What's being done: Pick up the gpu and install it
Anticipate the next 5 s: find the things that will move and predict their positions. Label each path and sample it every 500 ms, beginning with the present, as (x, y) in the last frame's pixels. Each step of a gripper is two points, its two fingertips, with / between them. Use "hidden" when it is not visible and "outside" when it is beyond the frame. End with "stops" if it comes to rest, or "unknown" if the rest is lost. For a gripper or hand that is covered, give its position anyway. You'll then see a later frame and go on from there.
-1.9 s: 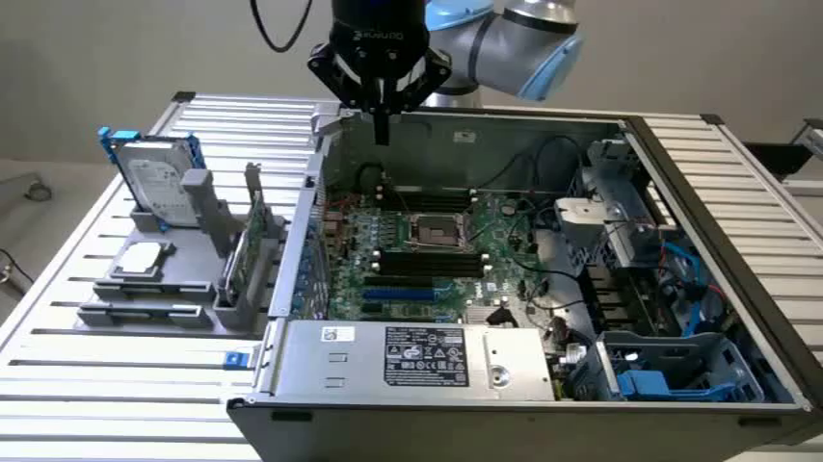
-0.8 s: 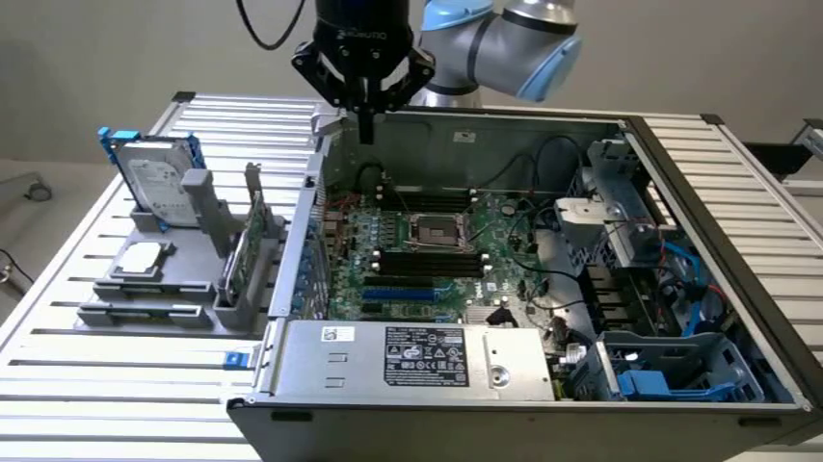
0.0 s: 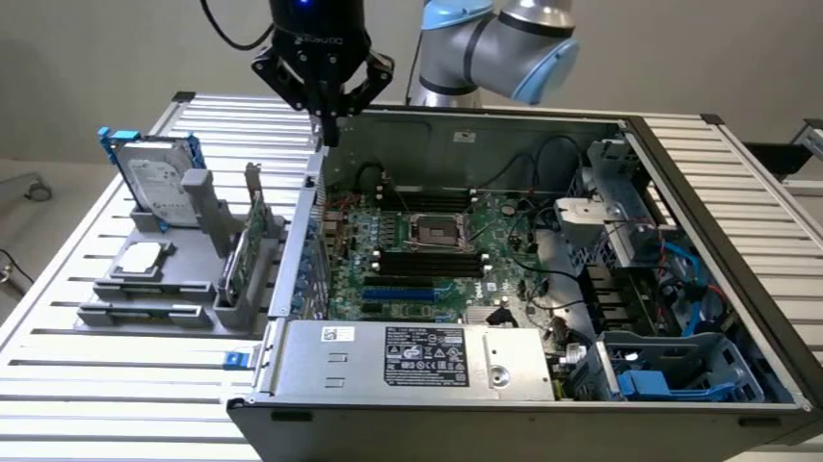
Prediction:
gripper: (332, 141)/(331, 141) (311, 145)/(310, 145) (290, 151)/(290, 151) (271, 157)/(270, 157) (250, 163)/(250, 163) (234, 173)/(233, 173) stops

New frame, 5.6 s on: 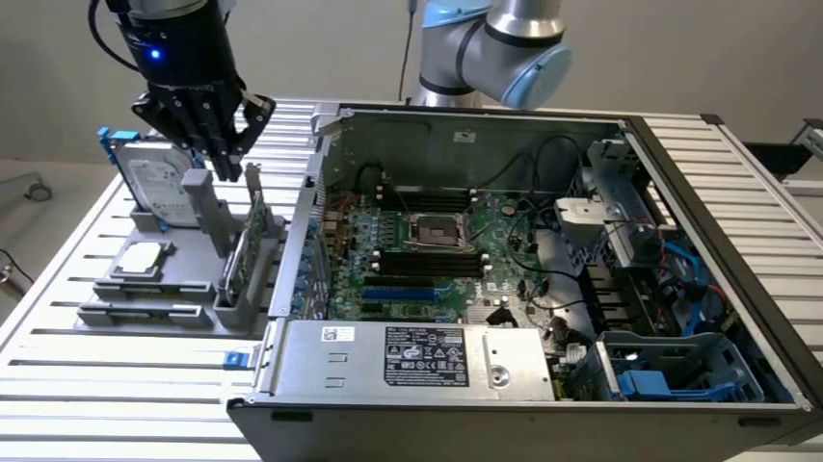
gripper: (233, 176)/(230, 176) (243, 177)/(218, 176) (244, 182)/(210, 180) (244, 188)/(210, 186) (246, 194)/(212, 193) (247, 201)/(213, 199) (248, 206)/(214, 205) (248, 212)/(214, 211) (248, 217)/(215, 217) (249, 222)/(216, 222) (251, 227)/(218, 228)

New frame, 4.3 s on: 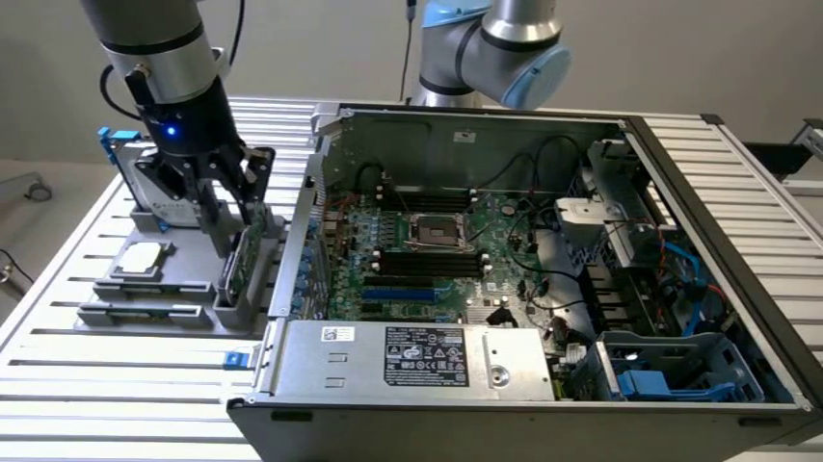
gripper: (248, 220)/(216, 220) (250, 225)/(217, 226) (252, 230)/(219, 231) (253, 235)/(221, 236) (255, 240)/(223, 241) (256, 244)/(225, 245) stops

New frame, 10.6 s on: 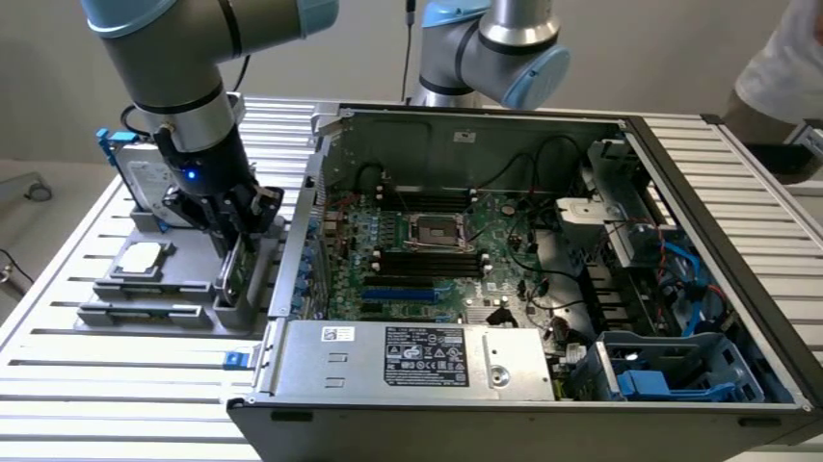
green graphics card: (240, 249) (237, 243) (234, 236) (231, 230) (228, 223) (224, 210) (222, 195) (225, 180) (236, 162) (252, 151) (270, 145)
gripper: (252, 247)/(237, 247) (251, 246)/(236, 245) (249, 238)/(234, 238) (245, 226)/(229, 226) (240, 213)/(224, 213) (237, 199)/(220, 199) (234, 184)/(217, 184) (237, 168)/(219, 167) (248, 151)/(229, 150) (261, 135)/(242, 134) (280, 126)/(260, 125)

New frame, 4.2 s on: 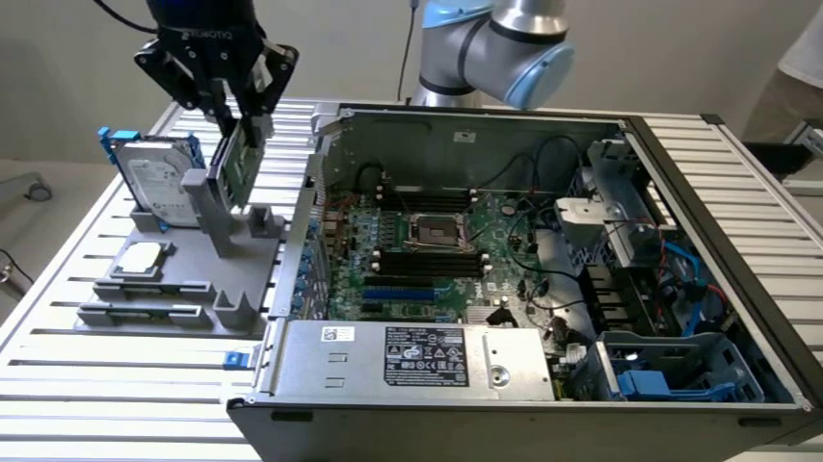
green graphics card: (240, 155) (259, 149) (277, 142) (296, 137) (317, 137) (343, 139) (366, 140) (378, 142) (390, 145) (401, 147) (413, 149)
gripper: (253, 144)/(234, 143) (268, 130)/(248, 129) (288, 125)/(269, 124) (310, 121)/(290, 120) (333, 121)/(313, 120) (356, 122)/(336, 121) (379, 123)/(360, 122) (395, 127)/(376, 126) (408, 131)/(389, 130) (416, 134)/(398, 133) (418, 135)/(400, 135)

